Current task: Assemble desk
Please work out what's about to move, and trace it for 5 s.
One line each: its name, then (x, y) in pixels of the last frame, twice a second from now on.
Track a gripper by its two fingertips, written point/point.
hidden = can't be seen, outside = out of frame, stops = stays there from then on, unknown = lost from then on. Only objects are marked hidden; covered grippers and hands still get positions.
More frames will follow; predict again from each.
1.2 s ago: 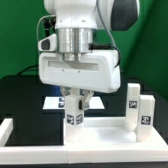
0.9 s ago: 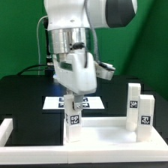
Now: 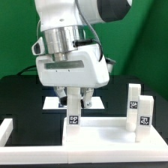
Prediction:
gripper: (66, 105)/(84, 108) (61, 106)/(89, 106) (66, 107)/(86, 107) (69, 106)/(80, 108) (77, 107)/(77, 111) (74, 106)/(81, 111) (68, 106)/(89, 108) (59, 109)/(88, 108) (66, 109)/(78, 109) (72, 107)/(76, 110) (76, 107)/(73, 111)

